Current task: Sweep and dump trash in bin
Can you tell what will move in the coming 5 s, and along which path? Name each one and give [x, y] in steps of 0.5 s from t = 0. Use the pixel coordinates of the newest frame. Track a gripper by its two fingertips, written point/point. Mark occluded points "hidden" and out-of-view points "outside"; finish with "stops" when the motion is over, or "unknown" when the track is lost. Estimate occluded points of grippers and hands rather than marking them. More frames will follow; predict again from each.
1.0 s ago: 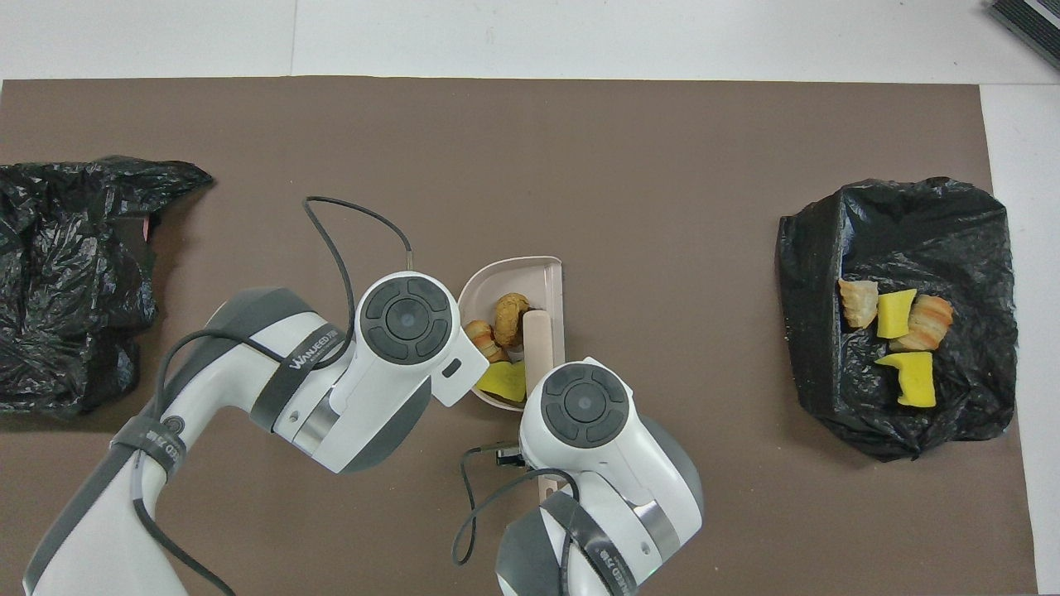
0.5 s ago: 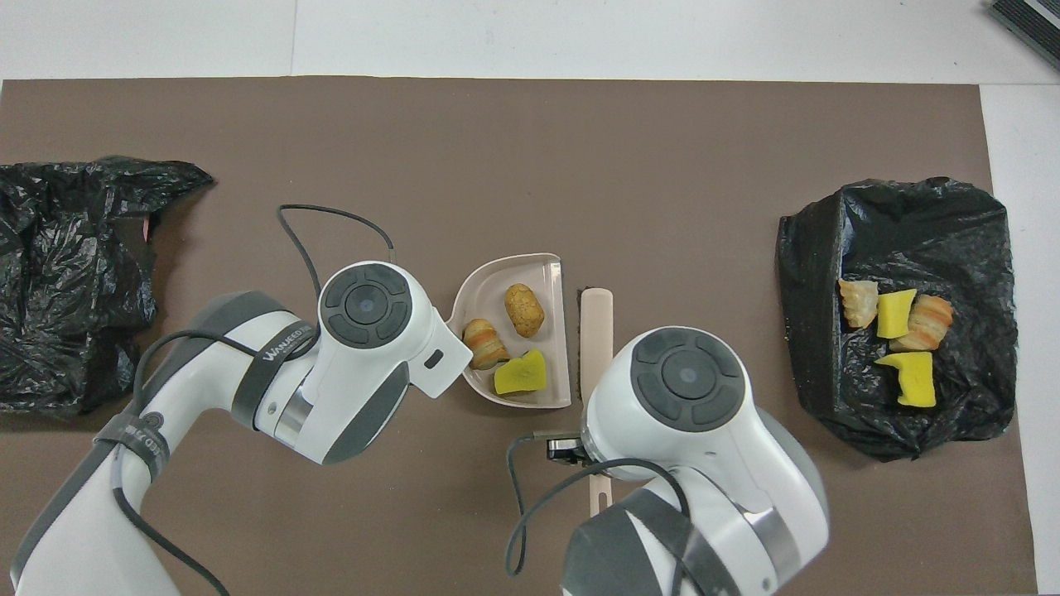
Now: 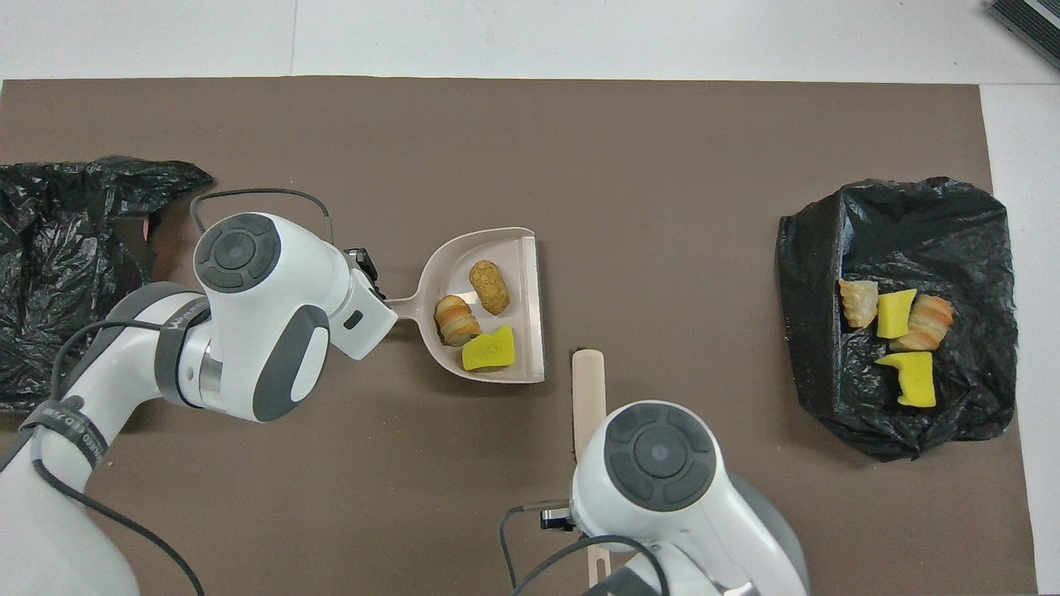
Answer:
beige dustpan: [477, 306] [419, 264] [329, 230] [191, 237] [64, 269] [11, 284] hidden hidden hidden [46, 273] [161, 266]
beige hand brush: [593, 464] [575, 486] [563, 497] [557, 496] stops
brown nugget: [489, 286] [432, 246] [342, 212] [208, 217] [72, 248] hidden [36, 245] [62, 245] stops
small striped croissant: [455, 320] [400, 281] [310, 251] [175, 258] [48, 293] hidden hidden [28, 285] [28, 285] hidden hidden
yellow sponge piece: [489, 349] [430, 311] [340, 282] [202, 292] [70, 325] [7, 325] [2, 322] [7, 337] [2, 331] hidden [2, 331]
robot's left gripper: [379, 318]/[378, 298] [322, 281]/[321, 261] [225, 251]/[223, 229] [61, 254]/[60, 230] outside outside outside outside outside outside [1, 299]/outside
robot's right gripper: [608, 519]/[587, 520] [580, 554]/[560, 555] [576, 553]/[558, 554] [570, 544]/[552, 545] [576, 517]/[521, 522] [625, 407]/[557, 404] [694, 335]/[622, 325] [751, 309]/[674, 298] [863, 289]/[778, 279] [1025, 312]/[925, 307] outside/[963, 315]

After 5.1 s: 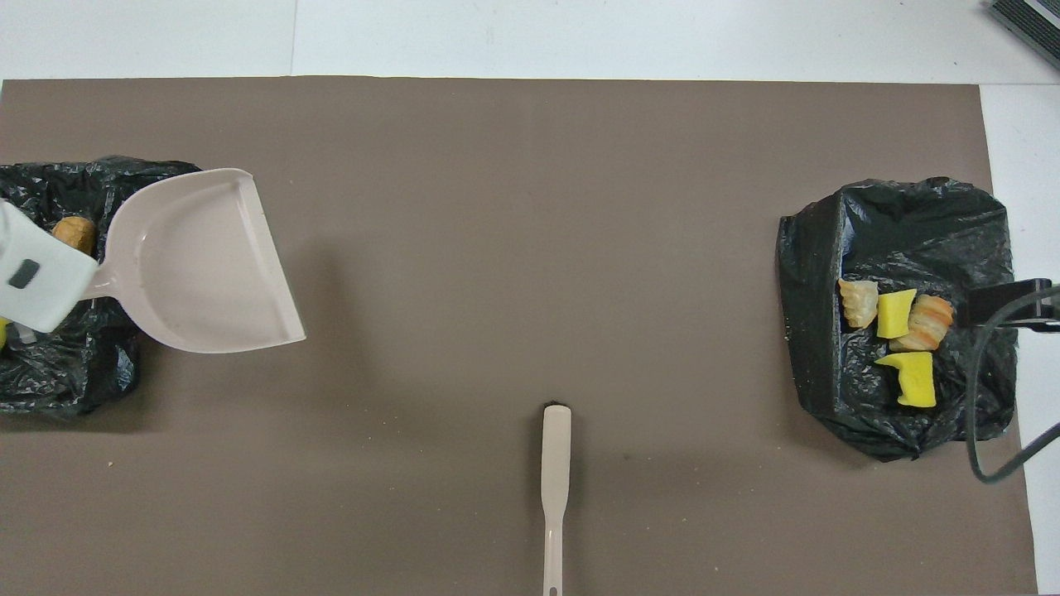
beige dustpan: [190, 265] [310, 257] [431, 250] [514, 259] [555, 267] stops
robot's left gripper: [53, 306]/[45, 280] [212, 330]/[195, 310] [375, 341]/[354, 328] [502, 348]/[482, 342] [544, 342]/[522, 338] [491, 284]/[426, 279] [361, 228]/[297, 220] [236, 225]/[164, 222] [139, 246]/[58, 248] [109, 278]/[22, 276] [107, 299]/[18, 295]

